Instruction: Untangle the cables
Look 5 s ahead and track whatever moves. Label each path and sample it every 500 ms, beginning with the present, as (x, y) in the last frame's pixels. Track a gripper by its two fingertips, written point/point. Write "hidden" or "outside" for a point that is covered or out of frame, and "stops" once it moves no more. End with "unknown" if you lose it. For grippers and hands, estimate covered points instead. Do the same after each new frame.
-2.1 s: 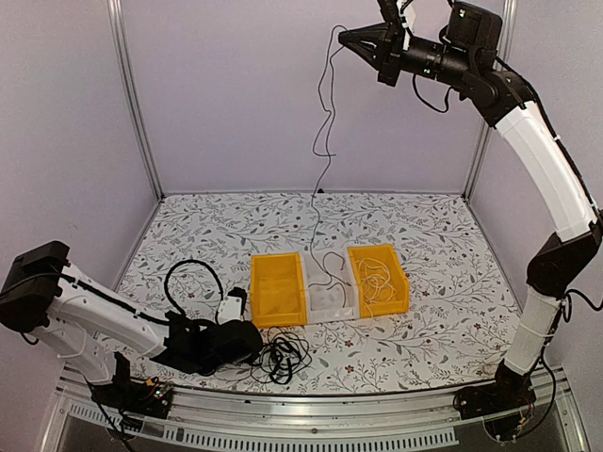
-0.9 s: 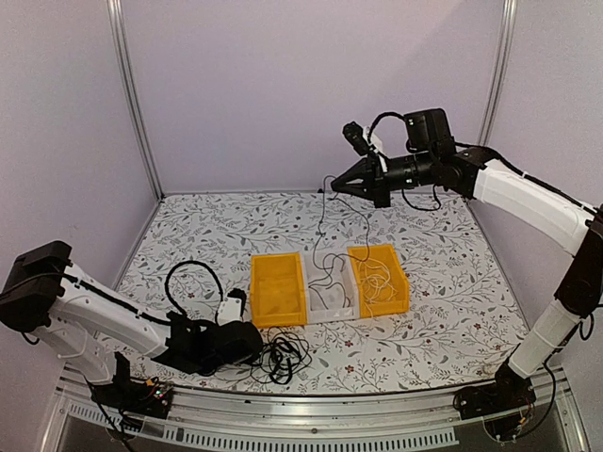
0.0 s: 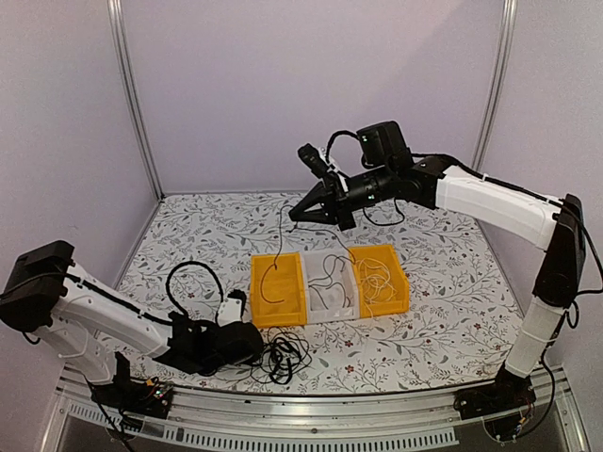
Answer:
thin dark grey cable: (309, 256) (292, 226) (311, 263) (337, 249) (364, 241) (360, 243) (348, 257) (338, 270) (334, 276) stops
robot's right gripper: (291, 217)/(291, 217) (271, 185)/(271, 185) (321, 234)/(321, 233) (349, 213)/(349, 213) (368, 192)/(368, 192) (364, 200)/(364, 199) (328, 241)/(328, 241) (325, 259)/(325, 259) (321, 283)/(321, 283) (323, 279)/(328, 268) (352, 281)/(356, 266)

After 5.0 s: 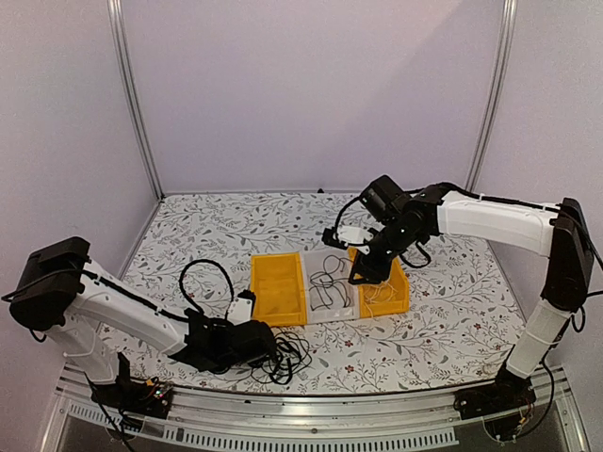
thin black cable: (271, 354) (271, 354) (271, 354) (271, 354) (271, 354) (271, 354) (270, 349) (269, 336) (269, 321) (259, 280) (228, 197)
robot's left gripper: (251, 336)/(251, 336) (251, 336)/(251, 336) (251, 336)/(251, 336) (250, 335)/(250, 336) (247, 336)/(248, 336) (248, 336)/(248, 336) (254, 326)/(254, 326) (259, 298)/(259, 298) (265, 276)/(265, 276) (249, 212)/(250, 212) (217, 97)/(218, 97)
robot's right gripper: (352, 281)/(356, 266) (350, 280)/(354, 265) (349, 277)/(350, 273) (323, 259)/(323, 259) (325, 281)/(325, 281) (326, 288)/(326, 288) (327, 287)/(331, 275) (311, 285)/(311, 264) (287, 306)/(281, 282) (273, 319)/(266, 297) (267, 349)/(264, 337)

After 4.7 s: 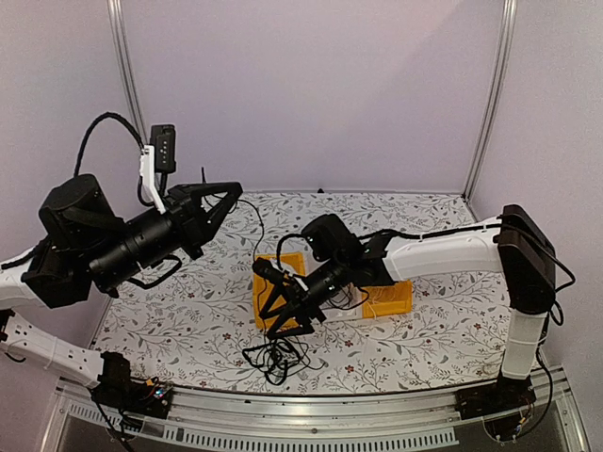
thin black cable: (254, 265) (215, 163) (203, 160) (224, 178) (245, 199) (263, 229) (277, 257) (282, 282) (284, 286) stops
robot's left gripper: (241, 188)/(241, 188) (192, 51)/(192, 51) (196, 46)/(197, 46) (217, 77)/(217, 77) (253, 98)/(254, 98) (271, 155)/(271, 155) (290, 207)/(290, 208) (289, 260)/(289, 260) (283, 283)/(283, 283) (275, 278)/(276, 278) (283, 286)/(285, 287)
robot's right gripper: (269, 336)/(263, 316) (270, 356)/(268, 344) (280, 351)/(277, 332) (324, 285)/(314, 253) (375, 254)/(374, 225) (382, 249)/(383, 220) stops

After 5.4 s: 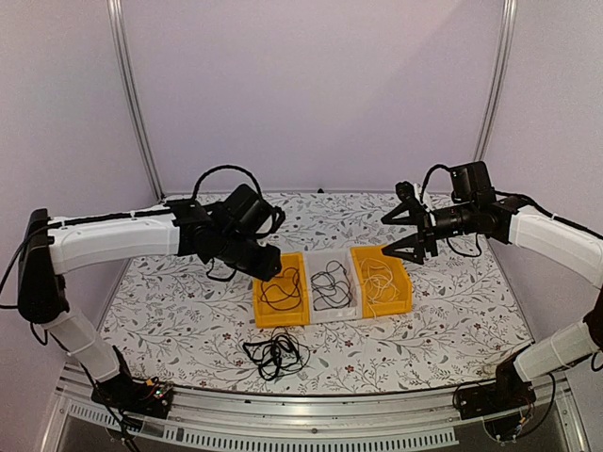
thin black cable: (285, 353) (285, 353) (285, 353) (285, 353) (285, 355) (288, 339) (265, 309) (228, 248) (199, 179) (142, 124) (244, 169)
thick flat black cable: (272, 356) (272, 356) (272, 356) (272, 356) (272, 356) (283, 359) (271, 366) (258, 369) stops
robot's left gripper: (267, 266)/(279, 270) (273, 295)/(281, 302) (304, 347)/(312, 358) (307, 357)/(316, 363) (316, 354)/(316, 354) (278, 287)/(278, 287) (257, 257)/(257, 258) (214, 147)/(214, 147) (195, 48)/(195, 48) (149, 1)/(149, 1) (234, 85)/(235, 85)
robot's right gripper: (384, 251)/(384, 221) (384, 252)/(383, 222) (380, 259)/(378, 231) (380, 259)/(378, 232) (380, 259)/(378, 231) (334, 278)/(328, 247) (279, 314)/(271, 283) (253, 350)/(247, 328) (252, 375)/(249, 357) (265, 369)/(260, 344) (311, 288)/(308, 257)

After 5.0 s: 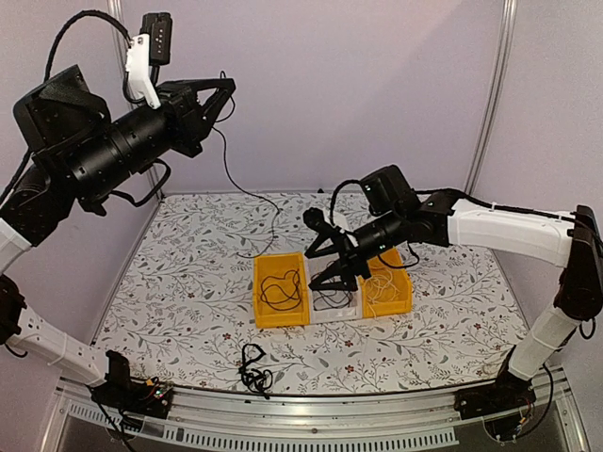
thin black cable: (243, 168) (253, 187) (265, 216) (270, 249) (274, 275) (282, 288) stops
robot's left gripper: (234, 85)/(235, 85) (272, 116)/(273, 116) (281, 146)/(281, 146) (273, 199)/(274, 199) (291, 250)/(291, 250) (318, 271)/(318, 271) (310, 286)/(310, 286) (303, 290)/(303, 290) (292, 293)/(293, 293) (285, 285)/(293, 288) (258, 281)/(270, 287)
robot's right gripper: (311, 288)/(308, 257) (370, 280)/(372, 254) (372, 277)/(376, 251) (374, 275)/(379, 248) (378, 270)/(385, 243) stops

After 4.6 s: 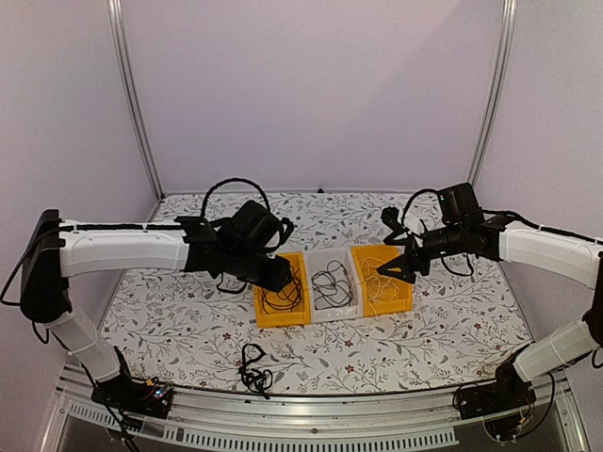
thick flat black cable: (255, 372) (255, 372) (255, 372) (255, 372) (255, 372) (255, 372) (259, 365) (272, 337) (276, 311) (285, 269) (288, 290)
robot's left gripper: (279, 276)/(290, 280) (247, 304)/(259, 310) (236, 348)/(252, 353) (232, 336)/(250, 340) (217, 310)/(235, 312) (214, 311)/(232, 313) (218, 292)/(233, 297) (233, 279)/(242, 293) (285, 292)/(290, 303) (285, 268)/(285, 269) (286, 239)/(286, 240)
robot's right gripper: (379, 270)/(386, 242) (379, 269)/(384, 239) (357, 283)/(355, 251) (292, 365)/(279, 337) (267, 383)/(258, 363) (258, 380)/(256, 376) (250, 352)/(250, 352) (243, 253)/(243, 252) (246, 234)/(246, 234) (312, 155)/(312, 155) (344, 221)/(343, 201)

